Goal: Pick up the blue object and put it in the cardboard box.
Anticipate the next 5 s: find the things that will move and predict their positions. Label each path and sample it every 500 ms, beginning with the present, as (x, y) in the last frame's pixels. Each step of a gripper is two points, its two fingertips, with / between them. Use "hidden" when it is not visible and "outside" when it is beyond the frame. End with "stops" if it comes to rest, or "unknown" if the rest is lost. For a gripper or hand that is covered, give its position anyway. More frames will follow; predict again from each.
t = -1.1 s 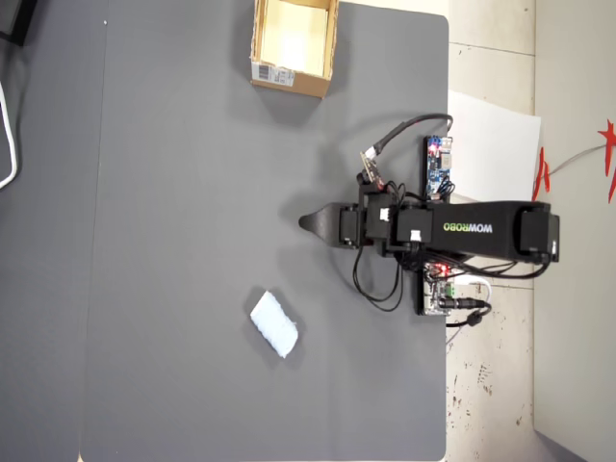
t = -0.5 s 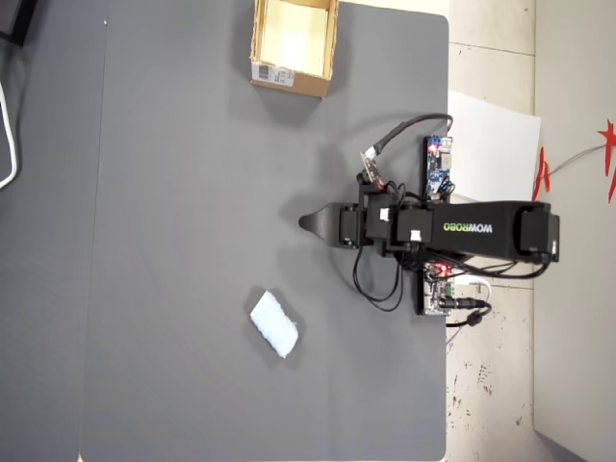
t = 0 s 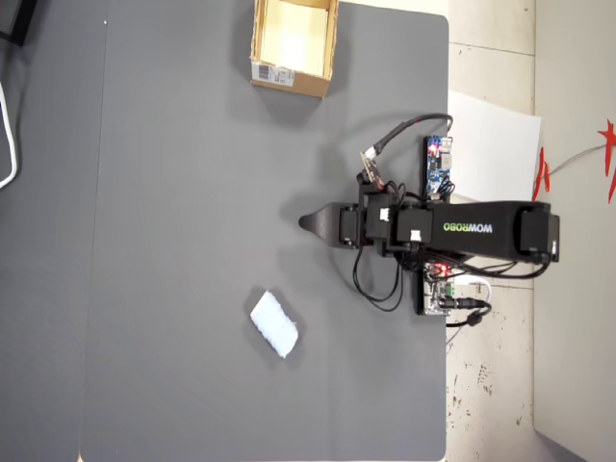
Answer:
light blue sponge: (274, 324) (274, 324) (274, 324) (274, 324) (274, 324) (274, 325) (273, 325) (273, 325) (270, 317) (271, 292) (287, 234)
black robot gripper: (299, 222)/(303, 223) (299, 222)/(303, 223) (297, 240)/(301, 240) (293, 269)/(298, 268) (288, 297)/(294, 296) (281, 322)/(292, 313) (271, 344)/(291, 322) (270, 338)/(288, 324) (265, 330)/(283, 319) (262, 307)/(280, 299) (277, 243)/(292, 240)

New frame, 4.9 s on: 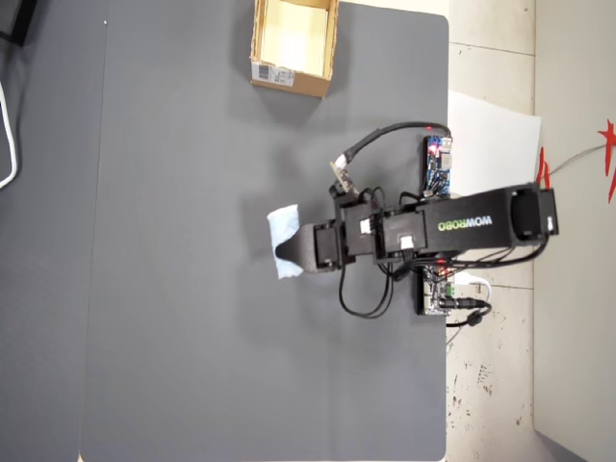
light blue sponge: (286, 242) (294, 202) (309, 141) (304, 82) (296, 55) (287, 51) stops
black robot gripper: (275, 251)/(291, 248) (282, 208)/(296, 209) (297, 136)/(310, 145) (295, 68)/(306, 84) (295, 25)/(301, 54) (295, 0)/(296, 44) (269, 86)/(280, 113) (268, 187)/(278, 193) (286, 221)/(293, 223) (295, 235)/(299, 235) (298, 235)/(301, 235)

